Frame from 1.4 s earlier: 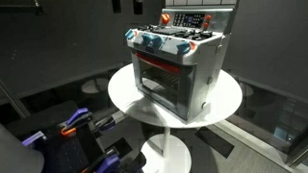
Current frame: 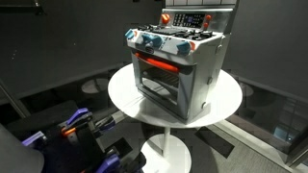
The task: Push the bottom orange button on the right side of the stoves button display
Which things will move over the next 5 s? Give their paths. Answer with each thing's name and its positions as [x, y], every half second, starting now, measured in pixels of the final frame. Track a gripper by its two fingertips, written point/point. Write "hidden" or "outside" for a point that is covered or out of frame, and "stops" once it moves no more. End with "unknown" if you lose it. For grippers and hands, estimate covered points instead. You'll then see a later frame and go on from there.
black two-finger gripper: outside outside [177, 7]/[198, 8] [184, 9]/[205, 12] [187, 10]/[208, 14] [196, 15]/[216, 19] [201, 20]/[221, 25] [203, 23]/[222, 28] [201, 25]/[220, 29] [199, 25]/[217, 30] outside

